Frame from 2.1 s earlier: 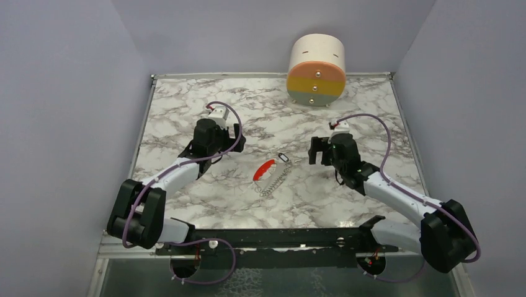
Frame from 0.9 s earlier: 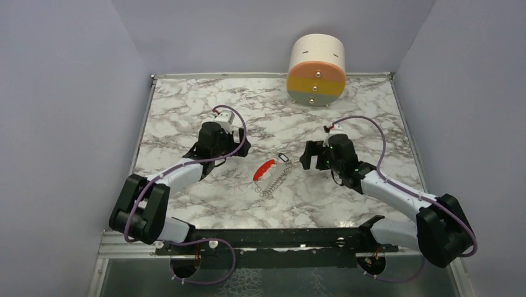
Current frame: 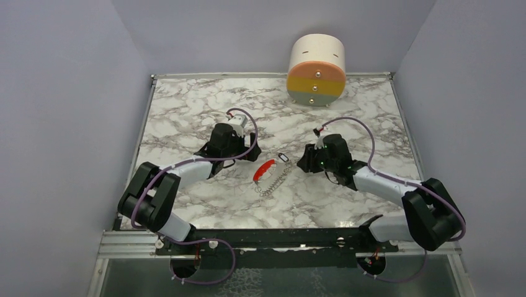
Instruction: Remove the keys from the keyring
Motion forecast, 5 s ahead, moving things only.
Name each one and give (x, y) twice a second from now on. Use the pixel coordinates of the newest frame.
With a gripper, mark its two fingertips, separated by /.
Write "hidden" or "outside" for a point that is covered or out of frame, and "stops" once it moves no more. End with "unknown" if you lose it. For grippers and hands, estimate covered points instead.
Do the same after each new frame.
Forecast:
metal keyring holder with red handle: (271, 175) (271, 175) (271, 175) (271, 175) (271, 175) (271, 175) (270, 174) (267, 172) (274, 161) (286, 150) (291, 144)
key with black tag: (284, 158) (284, 158) (284, 157) (284, 157) (284, 157) (284, 156) (282, 156) (277, 154) (290, 146) (295, 138) (296, 132)
robot's left gripper: (242, 146)/(261, 150) (244, 147)/(263, 152) (244, 146)/(263, 151) (245, 145)/(263, 150) (245, 144)/(263, 149) (245, 144)/(263, 149) (245, 145)/(264, 149) (248, 143)/(266, 148) (263, 136)/(277, 147) (279, 123)/(284, 142) (268, 116)/(270, 128)
robot's right gripper: (298, 163)/(304, 162) (290, 160)/(295, 159) (287, 163)/(290, 162) (288, 159)/(292, 158) (289, 158)/(293, 157) (288, 161)/(293, 160) (288, 161)/(292, 160) (284, 159)/(285, 158) (289, 142)/(290, 142) (292, 140)/(293, 140) (297, 125)/(298, 125)

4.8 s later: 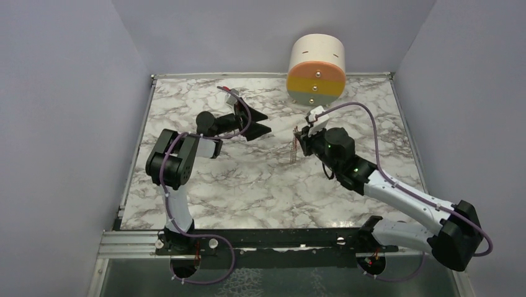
metal keyring holder with red handle: (294, 145) (286, 142) (282, 144) (278, 153) (276, 155) (280, 157) (280, 156) (281, 155) (281, 156) (286, 157) (285, 152)
key with black tag: (298, 133) (293, 131) (290, 132) (288, 141) (287, 145) (288, 145) (288, 144) (288, 144) (288, 144) (288, 143) (286, 140)
robot's left gripper: (268, 117)/(271, 129) (264, 92)/(277, 110) (261, 115)/(273, 136) (265, 119)/(272, 148) (276, 125)/(279, 154) (281, 130)/(283, 157) (288, 133)/(285, 158) (282, 126)/(283, 153) (282, 137)/(284, 149) (283, 142)/(283, 153) (282, 154)/(282, 154)
robot's right gripper: (296, 133)/(297, 132) (295, 124)/(296, 123) (289, 130)/(290, 129) (285, 140)/(286, 139) stops

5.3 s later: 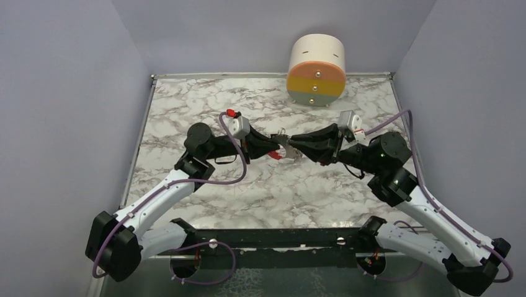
metal keyring holder with red handle: (282, 147) (272, 140) (273, 147) (274, 151) (273, 151) (272, 153) (273, 154) (272, 154) (272, 154) (270, 147) (273, 147)
key with black tag: (284, 138) (274, 131) (277, 137) hidden hidden hidden hidden hidden hidden (277, 137) (278, 138)
robot's left gripper: (280, 144)/(280, 145) (271, 138)/(271, 139) (272, 145)/(272, 146) (275, 149)/(276, 150) (274, 149)/(274, 150) (274, 152)/(274, 153) (274, 153)/(274, 154) (274, 154)/(274, 155) (273, 151)/(273, 152) (270, 142)/(270, 143) (274, 145)/(274, 146)
robot's right gripper: (290, 140)/(291, 136) (292, 115)/(295, 112) (282, 131)/(286, 127) (269, 142)/(271, 138) (271, 142)/(273, 139) (271, 141)/(274, 136) (272, 140)/(275, 135) (273, 143)/(277, 137) (277, 140)/(277, 139) (292, 135)/(303, 125) (284, 147)/(297, 131)

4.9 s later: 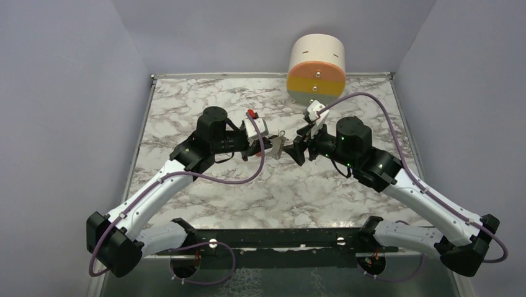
metal keyring holder with red handle: (272, 147) (275, 148) (275, 148) (276, 149) (277, 150) (278, 150) (273, 147) (273, 146) (274, 147) (281, 147) (283, 145)
key with black tag: (278, 138) (279, 139) (279, 140) (279, 140) (279, 140) (278, 139) (275, 136) (275, 137) (275, 136) (285, 138) (289, 135)
robot's right gripper: (283, 147)/(296, 131) (279, 146)/(291, 128) (276, 145)/(286, 130) (274, 147)/(283, 132) (278, 141)/(281, 136) (281, 140)/(283, 135) (289, 142)/(300, 125) (279, 144)/(290, 128) (275, 142)/(277, 140) (287, 142)/(289, 138) (284, 141)/(287, 137)

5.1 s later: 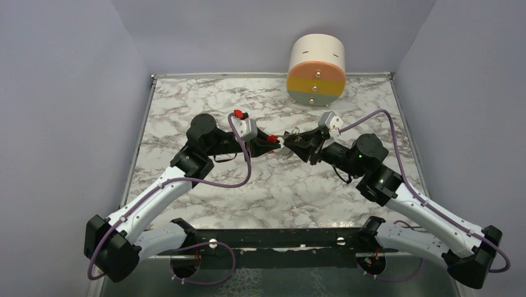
metal keyring holder with red handle: (284, 144) (281, 146) (276, 153) (275, 160) (285, 158) (285, 157) (285, 156) (284, 154) (280, 150) (289, 150) (320, 163)
key with black tag: (289, 135) (287, 138) (280, 149) (277, 157) hidden hidden hidden (281, 146) (293, 138) (297, 129) (301, 124)
robot's left gripper: (281, 143)/(281, 144) (277, 144)/(277, 146) (270, 155)/(270, 156) (265, 160)/(265, 162) (270, 156)/(270, 157) (267, 154)/(266, 155) (265, 153)/(265, 154) (266, 149)/(265, 150) (269, 147)/(269, 149) (277, 148)/(277, 150) (280, 140)/(283, 152)
robot's right gripper: (285, 140)/(288, 136) (283, 146)/(294, 129) (312, 125)/(315, 121) (285, 133)/(293, 127) (272, 149)/(284, 139) (274, 154)/(284, 146) (277, 155)/(280, 153) (289, 149)/(290, 148) (296, 141)/(297, 140) (299, 132)/(300, 131) (304, 127)/(305, 127)

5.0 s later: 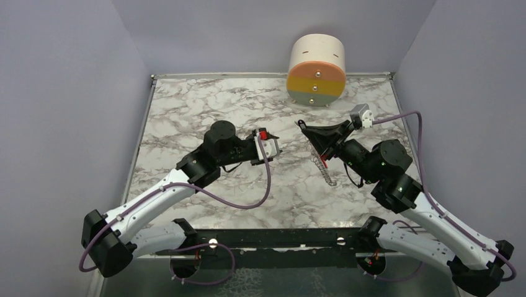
metal keyring holder with red handle: (322, 164) (304, 157) (293, 150) (303, 158) (304, 153) (301, 153) (299, 147) (297, 146) (303, 151) (303, 153) (298, 153)
robot's left gripper: (281, 140)/(283, 151) (288, 135)/(290, 138) (295, 137)/(295, 137) (303, 141)/(303, 142) (304, 142)/(304, 144) (305, 141)/(306, 143) (305, 140)/(305, 141) (305, 140)/(305, 142) (304, 135)/(305, 138) (301, 132)/(302, 133) (292, 134)/(295, 139)

